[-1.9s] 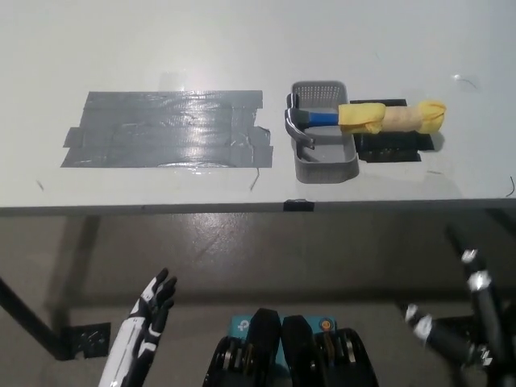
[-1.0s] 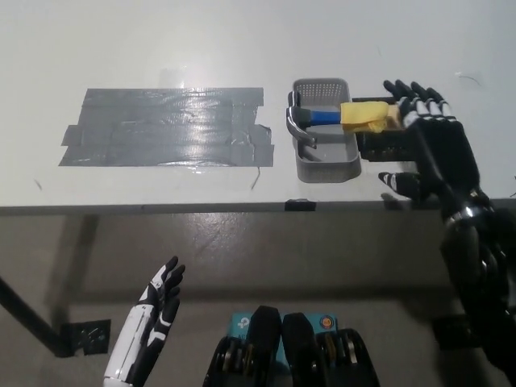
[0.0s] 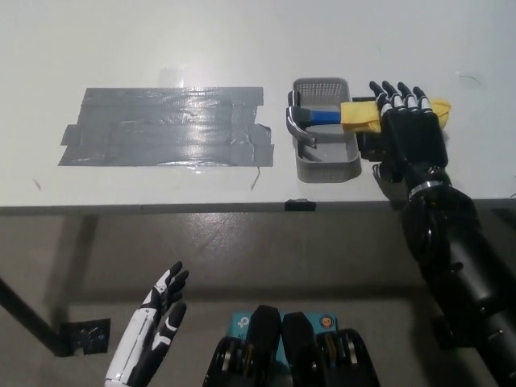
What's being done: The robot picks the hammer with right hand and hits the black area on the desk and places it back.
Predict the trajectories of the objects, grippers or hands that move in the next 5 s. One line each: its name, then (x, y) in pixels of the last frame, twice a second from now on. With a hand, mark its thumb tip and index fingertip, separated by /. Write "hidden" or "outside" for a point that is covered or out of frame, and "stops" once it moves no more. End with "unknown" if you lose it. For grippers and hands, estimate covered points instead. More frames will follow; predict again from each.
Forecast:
claw hammer with yellow-wrapped handle: (368, 118) (368, 118) (368, 118) (372, 119) (382, 97) (404, 55) (429, 35) (465, 66) (456, 90) (436, 116) (432, 122)
left robot hand: (183, 306)/(180, 263) (183, 306)/(182, 265) (186, 306)/(187, 265) (193, 292)/(188, 265) (201, 291)/(189, 259) (208, 297)/(191, 254) (212, 303)/(194, 252) (210, 308)/(193, 253) stops
right robot hand: (377, 168)/(372, 83) (376, 160)/(368, 75) (378, 152)/(369, 66) (399, 148)/(394, 99) (408, 130)/(400, 79) (414, 93)/(419, 43) (433, 69)/(443, 21) (482, 101)/(478, 49) (478, 123)/(469, 68) (461, 145)/(446, 94) (457, 150)/(441, 101)

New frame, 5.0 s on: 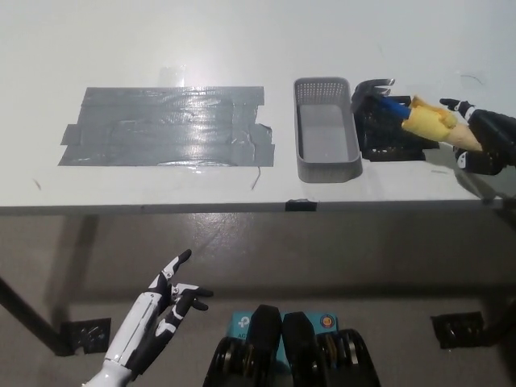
claw hammer with yellow-wrapped handle: (432, 122) (466, 77) (447, 103) (464, 130) (470, 99) hidden (465, 116) (453, 150) (474, 93) (466, 120) (458, 128)
left robot hand: (206, 308)/(189, 252) (206, 309)/(189, 252) (203, 309)/(187, 252) (198, 306)/(179, 250) (198, 306)/(179, 249) (197, 304)/(178, 248) (196, 304)/(178, 246) (193, 304)/(176, 246) (193, 305)/(175, 247) (193, 305)/(174, 245) (193, 301)/(175, 244)
right robot hand: (457, 150)/(441, 101) (476, 114)/(485, 71) (468, 139)/(466, 95) (489, 161)/(476, 118) (495, 134)/(486, 87) outside (490, 152)/(485, 104) (477, 170)/(478, 138) (484, 131)/(498, 93) (465, 143)/(476, 102) (453, 142)/(477, 87)

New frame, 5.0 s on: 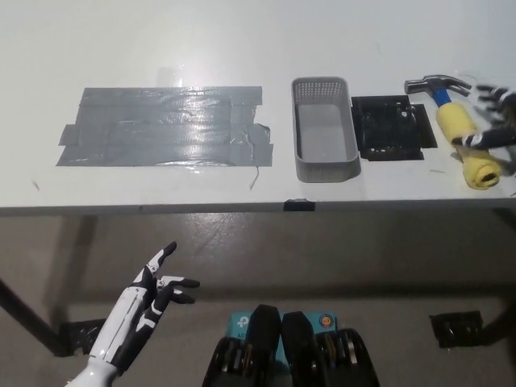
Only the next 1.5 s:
left robot hand: (193, 301)/(175, 244) (179, 294)/(176, 247) (175, 292)/(180, 254) (181, 293)/(184, 261)
right robot hand: (453, 142)/(477, 87) (452, 135)/(490, 53) (413, 226)/(457, 130) (355, 368)/(395, 276)

